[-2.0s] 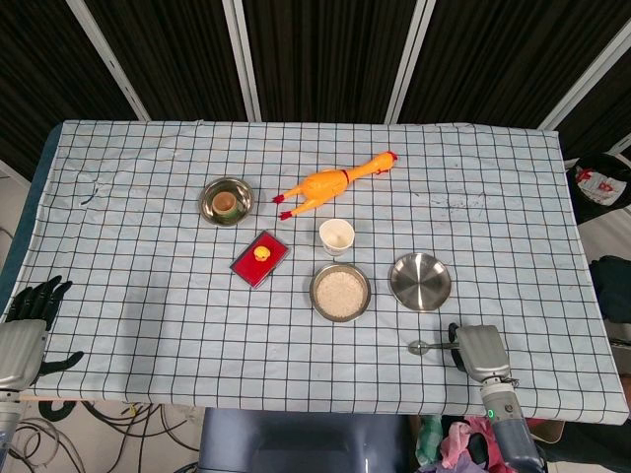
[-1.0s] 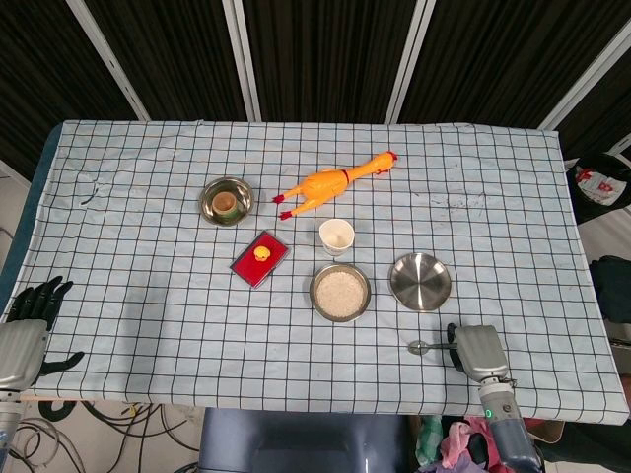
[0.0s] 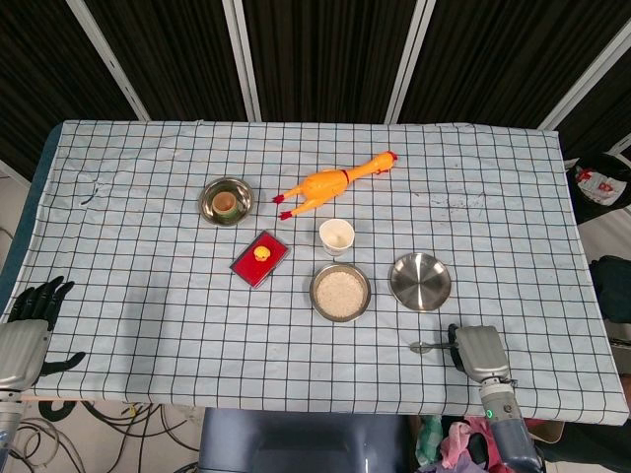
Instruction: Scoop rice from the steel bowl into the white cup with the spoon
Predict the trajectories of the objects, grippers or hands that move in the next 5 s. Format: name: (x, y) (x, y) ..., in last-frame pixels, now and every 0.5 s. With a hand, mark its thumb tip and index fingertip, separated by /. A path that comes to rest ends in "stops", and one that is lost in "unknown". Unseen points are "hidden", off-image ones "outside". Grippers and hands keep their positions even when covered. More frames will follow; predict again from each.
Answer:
metal spoon: (444, 346) (448, 331) (450, 311) (436, 291) (398, 282) (379, 274) (373, 277) (367, 274) (368, 267) (372, 275) (369, 287)
right robot hand: (454, 326)/(459, 344) (460, 314)/(466, 330) (463, 294)/(468, 310) (446, 273)/(452, 288) (402, 265)/(408, 279) (381, 258)/(387, 270) (371, 263)/(381, 271) (363, 261)/(373, 268) (365, 254)/(375, 261) (368, 262)/(378, 268) (363, 277)/(375, 282)

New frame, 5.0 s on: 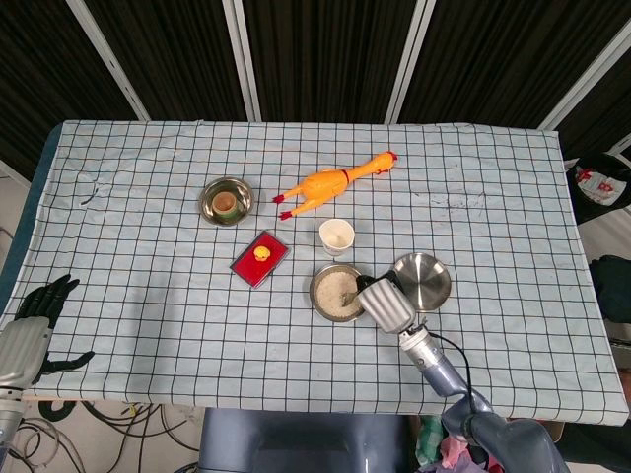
metal spoon: (369, 287) (369, 285) (377, 279) (385, 282) (379, 278) (370, 266) (370, 247) (371, 238) (374, 229) stops
right robot hand: (363, 277)/(375, 282) (361, 272)/(373, 280) (378, 264)/(385, 275) (390, 265)/(396, 279) (383, 262)/(388, 275) (373, 249)/(379, 263) (376, 231)/(381, 243) (376, 222)/(382, 234) (379, 213)/(385, 225) (381, 209)/(388, 220) (374, 210)/(383, 219)

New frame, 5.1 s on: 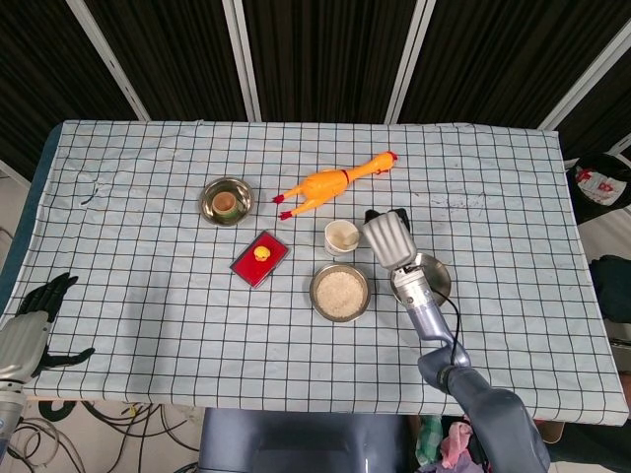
metal spoon: (372, 228) (363, 228) (355, 230) (351, 229) (349, 228) (349, 230) (350, 229) (356, 223) (388, 226) (436, 254) (443, 269)
left robot hand: (94, 350)/(78, 277) (95, 351)/(80, 278) (97, 352)/(81, 278) (97, 352)/(82, 278) (98, 352)/(83, 279) (98, 352)/(83, 279) (99, 353)/(84, 280) (99, 353)/(85, 280) stops
right robot hand: (372, 211)/(382, 219) (362, 214)/(373, 220) (352, 216)/(363, 220) (347, 215)/(359, 219) (344, 214)/(356, 218) (344, 215)/(356, 219) (346, 213)/(357, 217) (353, 206)/(364, 211) (388, 208)/(399, 216) (441, 236)/(450, 245) (449, 252)/(458, 260)

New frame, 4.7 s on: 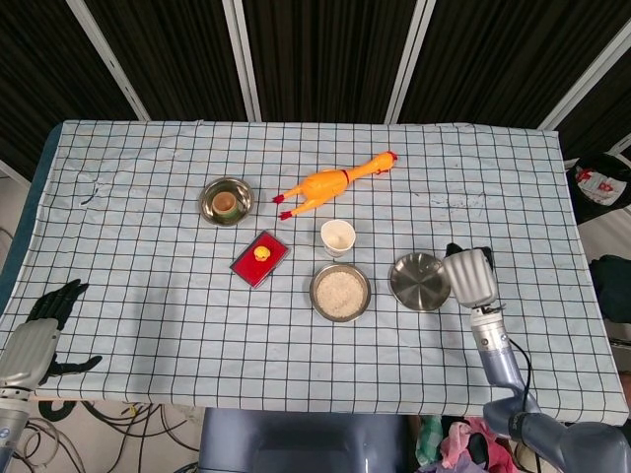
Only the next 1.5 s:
right robot hand: (453, 245)/(461, 254) (446, 257)/(456, 264) (446, 259)/(455, 267) (450, 253)/(459, 268)

